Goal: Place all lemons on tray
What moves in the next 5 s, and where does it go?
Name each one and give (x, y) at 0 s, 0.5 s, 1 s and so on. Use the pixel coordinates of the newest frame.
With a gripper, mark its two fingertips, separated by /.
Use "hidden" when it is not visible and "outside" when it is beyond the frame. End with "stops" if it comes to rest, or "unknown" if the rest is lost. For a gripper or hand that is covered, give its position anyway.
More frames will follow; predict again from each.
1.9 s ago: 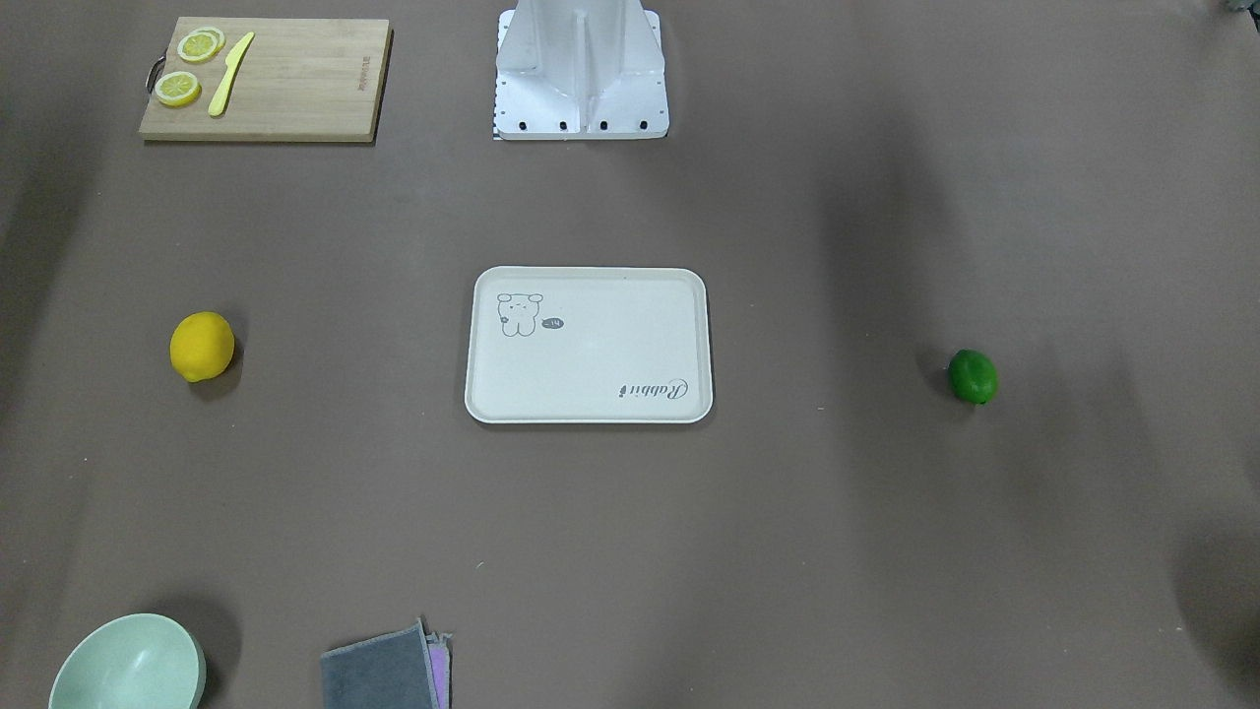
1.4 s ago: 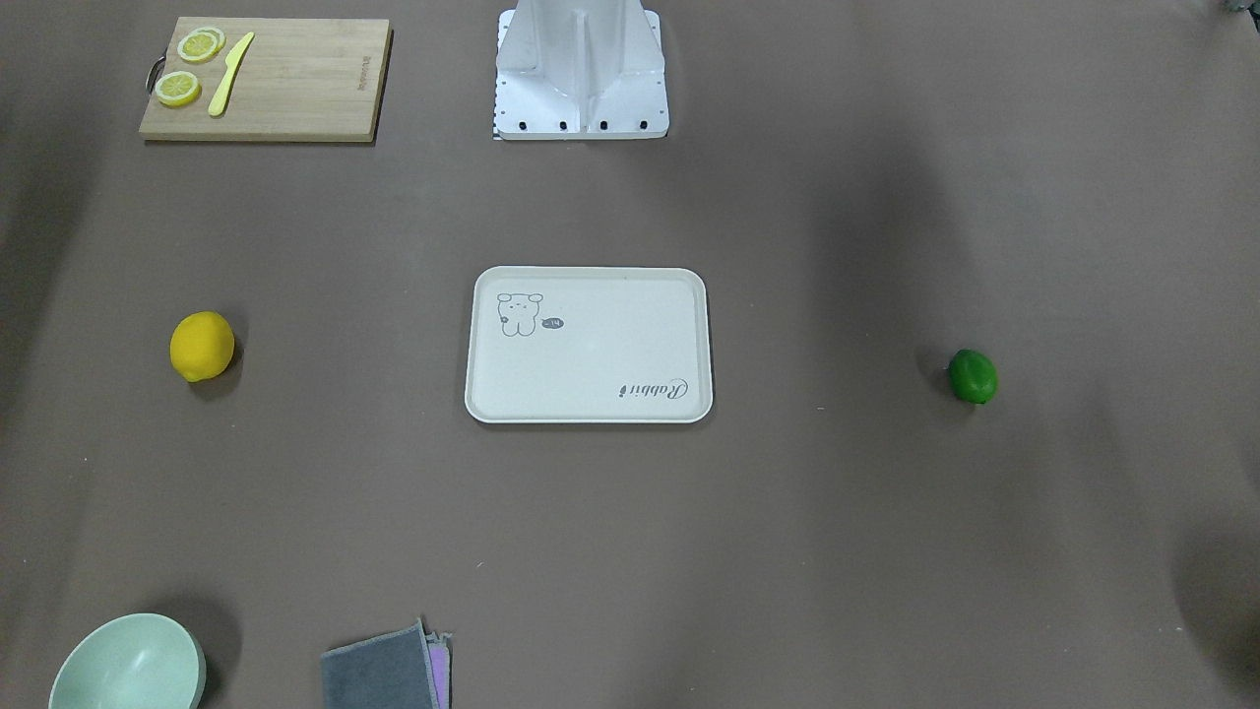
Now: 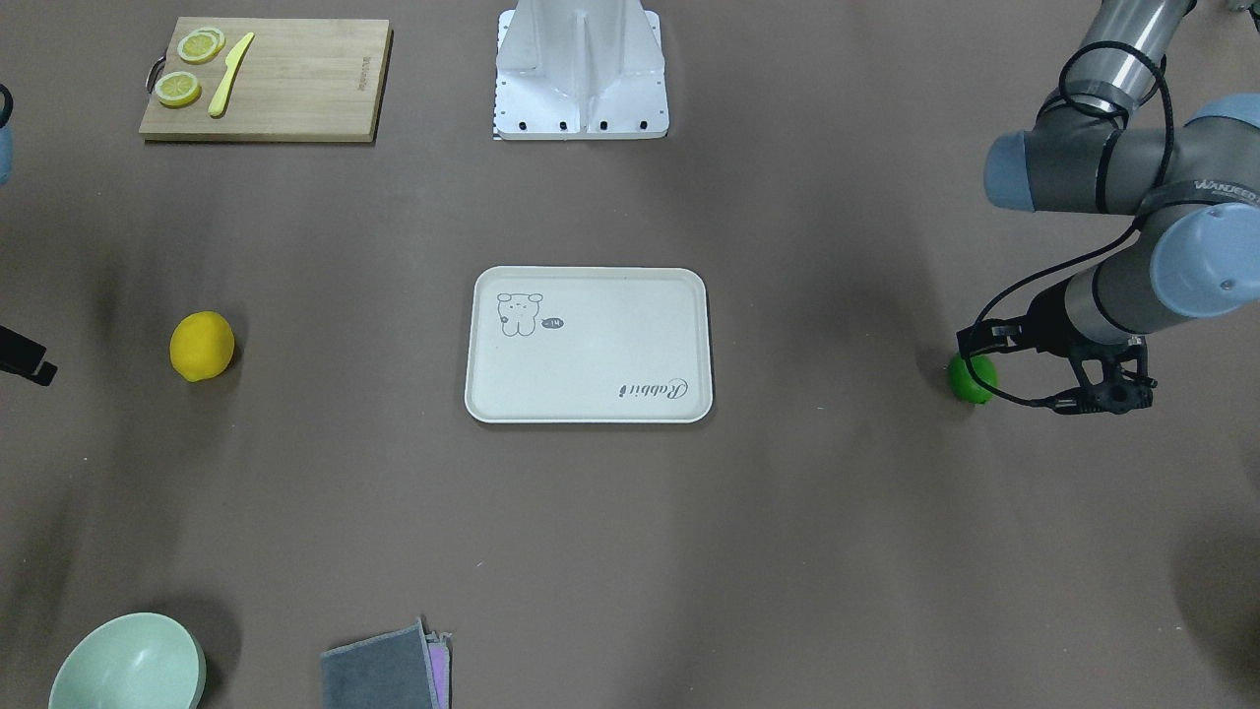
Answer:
green lime: (973, 376) (973, 376) (973, 376) (973, 376) (1001, 366) (1064, 345) (1088, 312) (1104, 276) (1075, 263) (968, 289) (860, 315)
robot's left gripper: (1035, 346)/(965, 351) (1021, 362)/(955, 368) (1012, 370)/(948, 376) (994, 373)/(954, 376) (999, 362)/(963, 365) (1075, 339)/(1036, 343) (1151, 304)/(1107, 307) (1153, 270)/(1108, 273) (1102, 244)/(1059, 251) (947, 270)/(908, 279) (839, 309)/(802, 322)
robot's right gripper: (47, 377)/outside (151, 369)/(75, 361) (203, 352)/(128, 349) (214, 341)/(141, 342) (232, 333)/(160, 336) (235, 329)/(163, 335) (222, 336)/(149, 342) (227, 344)/(155, 350) (228, 348)/(160, 353) (225, 349)/(167, 353) (224, 347)/(174, 352)

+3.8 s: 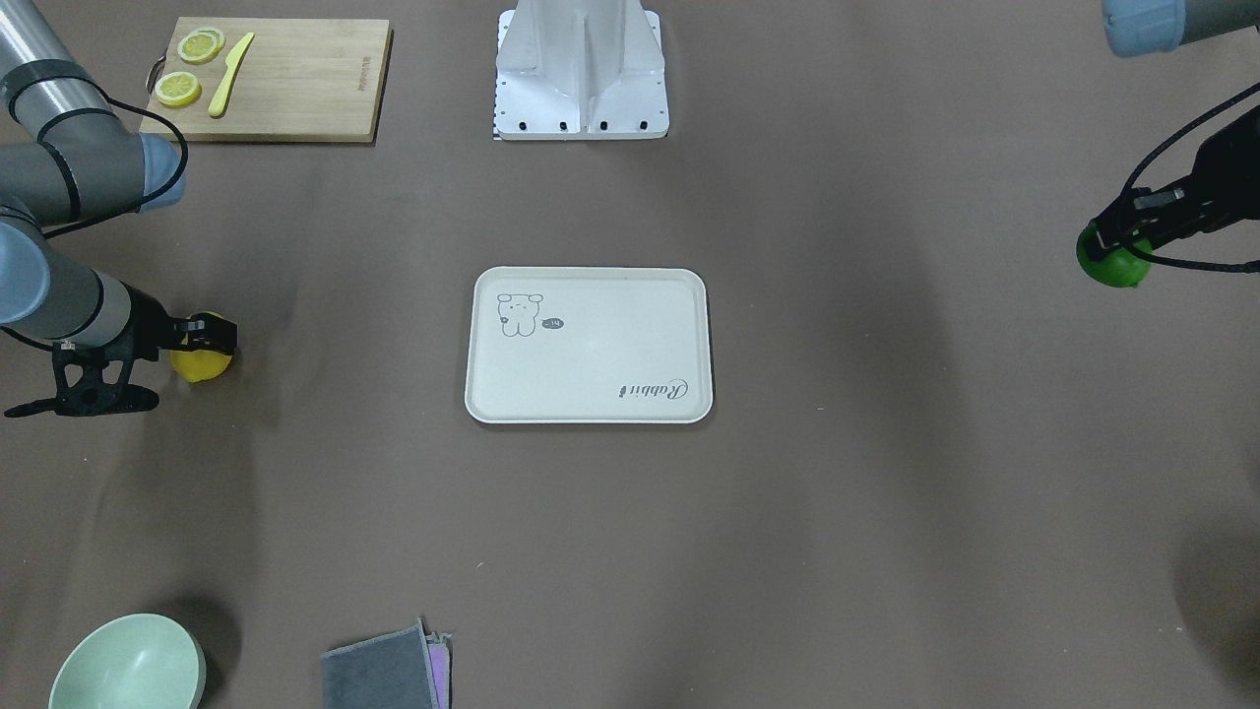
yellow lemon: (201, 347) (199, 345) (198, 343) (197, 341) (281, 364) (364, 387) (437, 397) (482, 372) (510, 356) stops
green lime: (1114, 254) (1007, 280) (899, 305) (791, 331) (728, 329) (664, 327) (618, 325) stops
robot's left gripper: (1132, 248)/(1089, 254) (1002, 255)/(962, 264) (874, 296)/(836, 307) (776, 321)/(740, 334) (689, 322)/(656, 337) (643, 311)/(611, 326) (655, 301)/(598, 327) (792, 312)/(728, 334) (936, 308)/(869, 324) (1032, 281)/(962, 288) (1147, 276)/(1076, 275)
robot's right gripper: (229, 347)/(157, 353) (226, 348)/(163, 353) (224, 348)/(174, 353) (240, 335)/(188, 344) (297, 340)/(243, 356) (389, 363)/(335, 385) (472, 402)/(421, 429) (510, 366)/(464, 385) (526, 343)/(483, 362) (525, 348)/(461, 375) (460, 381)/(393, 407)

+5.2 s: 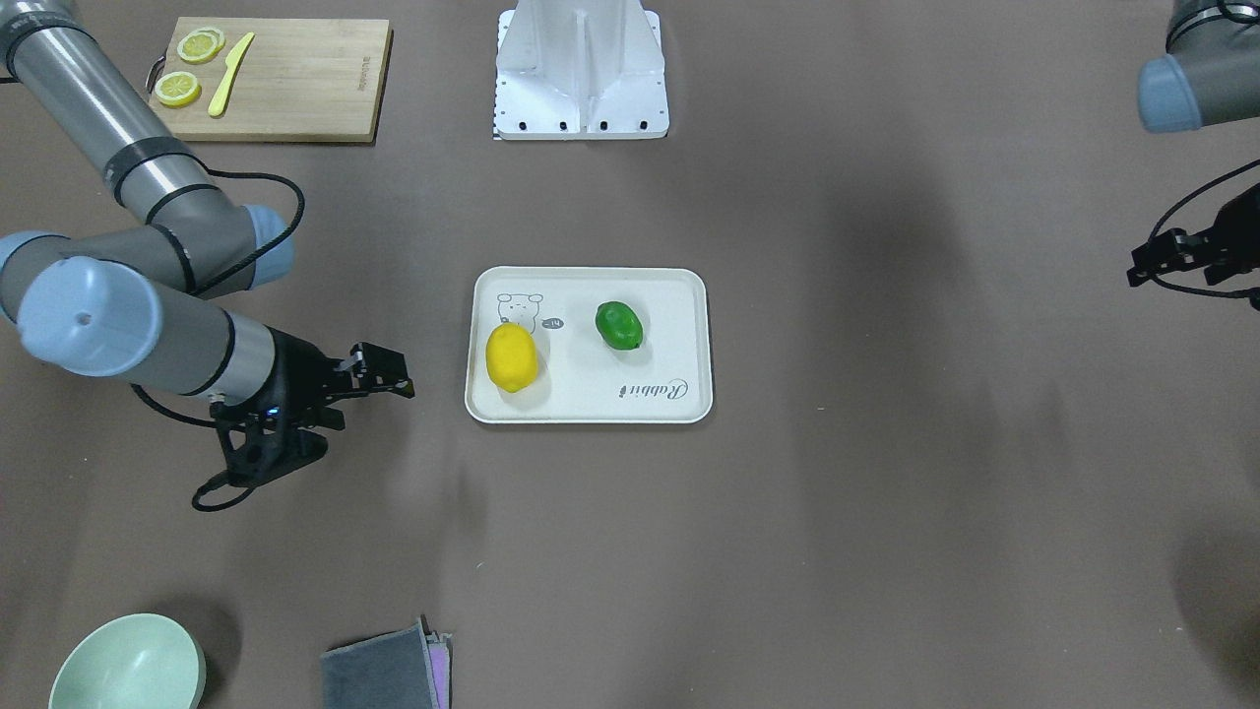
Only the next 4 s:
robot's left gripper: (1202, 279)/(1129, 279) outside/(1257, 244) outside outside outside outside stops
robot's right gripper: (411, 388)/(347, 418) (291, 350)/(236, 388) (199, 301)/(142, 333) (100, 305)/(36, 322) outside outside outside stops

